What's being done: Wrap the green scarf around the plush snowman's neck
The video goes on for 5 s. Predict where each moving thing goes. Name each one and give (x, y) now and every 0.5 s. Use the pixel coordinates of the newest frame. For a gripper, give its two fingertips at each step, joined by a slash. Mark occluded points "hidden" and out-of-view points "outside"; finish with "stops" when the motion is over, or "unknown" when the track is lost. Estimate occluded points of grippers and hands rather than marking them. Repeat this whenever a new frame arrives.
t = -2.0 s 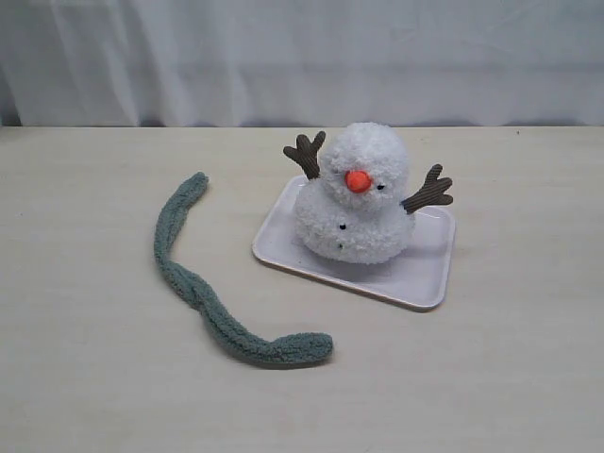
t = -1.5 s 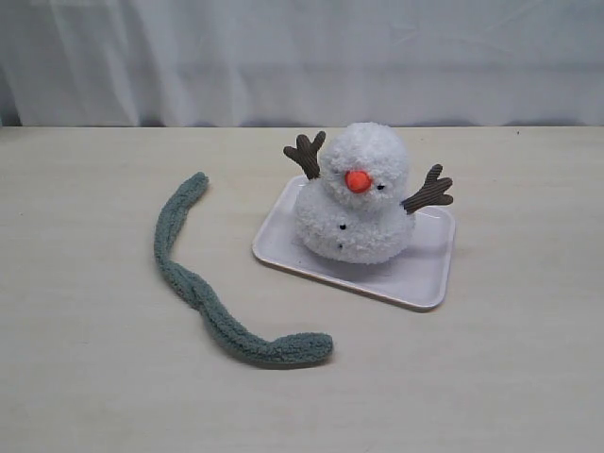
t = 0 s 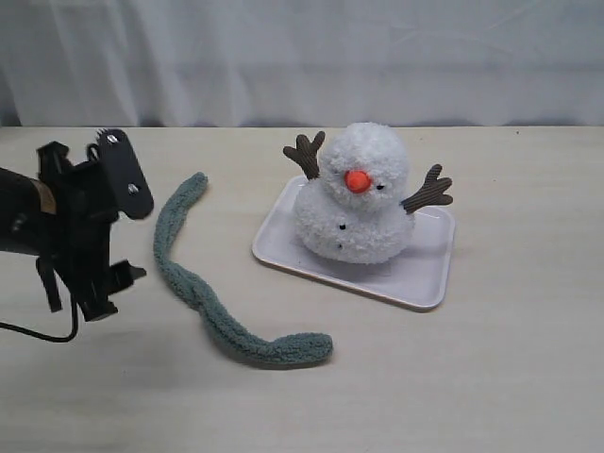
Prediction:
green scarf: (215, 293) (216, 292) (221, 292) (219, 287) (216, 264) (248, 211) (284, 166) (323, 140) (347, 140) (352, 159) (355, 172)
robot's left gripper: (117, 213)/(137, 275) (192, 234)/(186, 309) (223, 251)/(207, 312) (203, 297)/(199, 305) (187, 276)/(187, 277) (218, 154)/(218, 155) (256, 34)/(256, 36) (328, 62)/(328, 64) (381, 79)/(381, 80) (382, 101)/(383, 123) (367, 76)/(382, 127)

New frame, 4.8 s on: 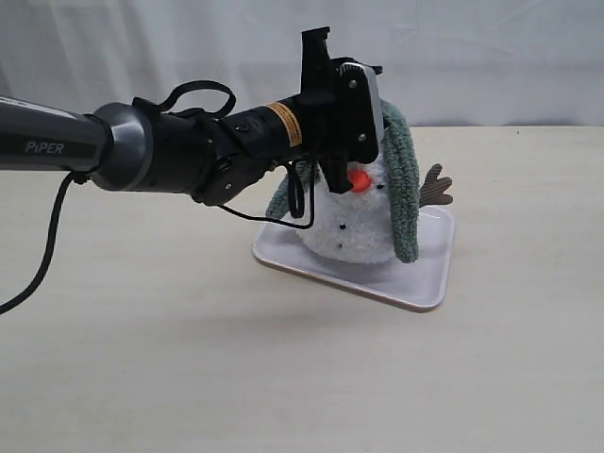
green scarf: (356, 170) (353, 176) (347, 189) (358, 173) (359, 172) (359, 172) (359, 172) (360, 169) (357, 171) (353, 175) (362, 174)
robot's left gripper: (382, 74)/(389, 127) (351, 97)/(363, 148) (335, 107)/(345, 158) (301, 133)/(315, 182) (258, 166)/(278, 211) (290, 146)/(323, 180) (283, 170)/(307, 207) (292, 158)/(313, 178) (292, 173)/(292, 173) (281, 196)/(281, 196) (304, 191)/(312, 194)

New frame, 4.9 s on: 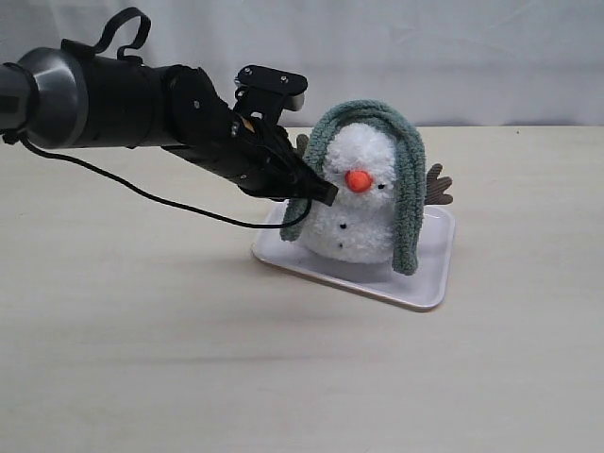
green scarf: (361, 173) (364, 178) (359, 180) (359, 180) (359, 182) stops
robot's left gripper: (307, 192)/(308, 193) (288, 185)/(328, 205) (280, 155)/(313, 182) (356, 103)/(356, 103) (386, 123)/(386, 123) (386, 118)/(386, 118) (363, 66)/(363, 66) (270, 129)/(270, 129) (147, 66)/(147, 66) (46, 69)/(46, 69) (18, 143)/(18, 143)

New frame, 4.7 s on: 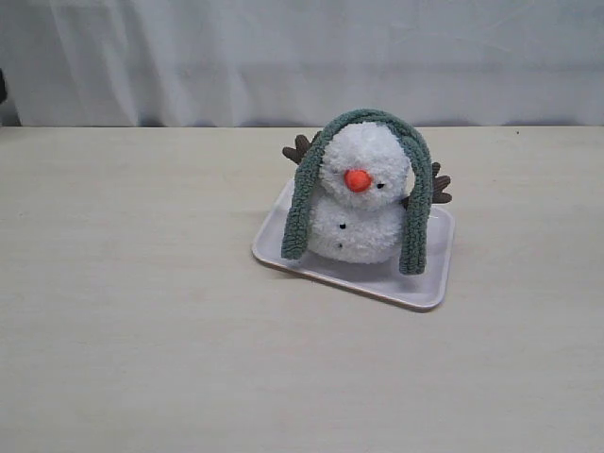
robot's left gripper: (0, 88)/(0, 88) (28, 154)/(28, 154) (30, 159)/(30, 159) outside outside outside outside outside outside outside outside

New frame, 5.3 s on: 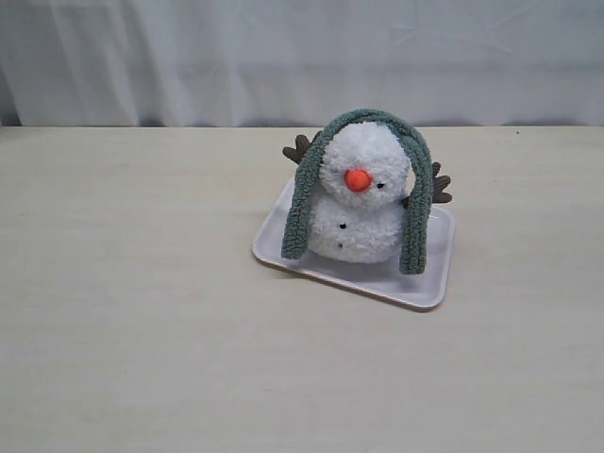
robot's right gripper: outside outside outside (513, 138)/(554, 148) (402, 95)/(437, 96) (406, 130)/(427, 127) (395, 122)/(398, 122) (389, 128)/(392, 128) (393, 156)/(407, 158) (406, 108)/(444, 110) (394, 229)/(432, 224)

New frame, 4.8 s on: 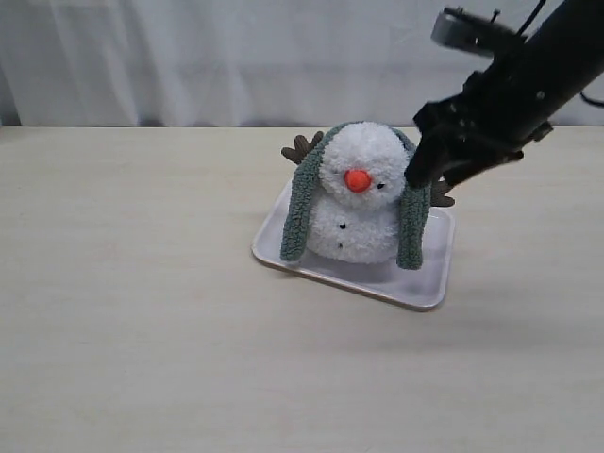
green scarf: (358, 192) (358, 192) (357, 190) (359, 191) (358, 194) (357, 199) (356, 203) stops
robot's right gripper: (404, 183)/(439, 182) (400, 242)/(439, 238) (403, 224)/(443, 221) (416, 236)/(421, 236) (410, 244)/(414, 245) (408, 240)/(412, 240) (406, 279)/(409, 279) (389, 273)/(428, 262) (417, 109)/(426, 109) (393, 112)/(396, 112) (397, 159)/(399, 159)

